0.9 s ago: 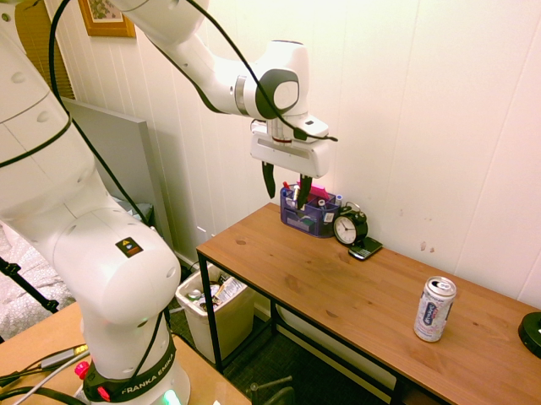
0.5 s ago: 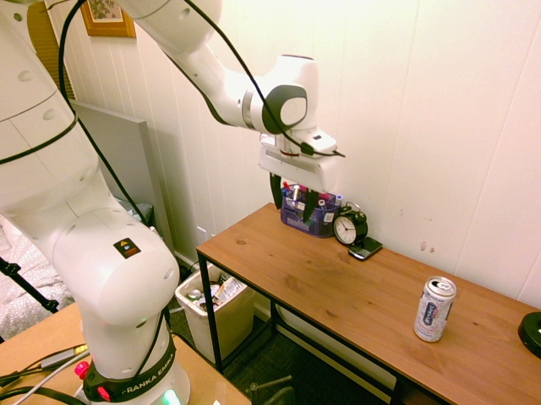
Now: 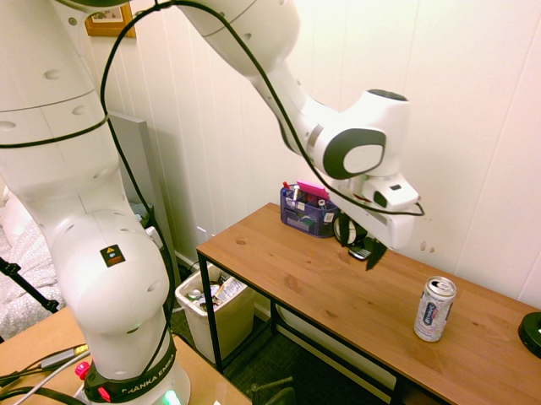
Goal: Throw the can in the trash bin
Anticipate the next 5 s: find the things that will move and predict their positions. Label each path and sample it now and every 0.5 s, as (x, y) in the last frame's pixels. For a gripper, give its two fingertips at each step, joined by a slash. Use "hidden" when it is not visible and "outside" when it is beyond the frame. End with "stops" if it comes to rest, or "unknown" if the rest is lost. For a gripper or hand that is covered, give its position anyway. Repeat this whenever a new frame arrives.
white and silver drink can: (434, 309) (434, 309) (434, 309) (432, 306) (430, 302) (403, 261) (311, 177) (265, 164) (226, 162) (191, 166) (206, 245)
gripper: (376, 273)/(352, 250) (423, 314)/(400, 286) (444, 316)/(423, 289) (442, 313)/(421, 287) (436, 311)/(424, 296) (410, 269)/(399, 257) (313, 174)/(302, 167) (162, 115)/(154, 111) (180, 151)/(173, 148) (194, 160)/(188, 157) (206, 156)/(196, 151)

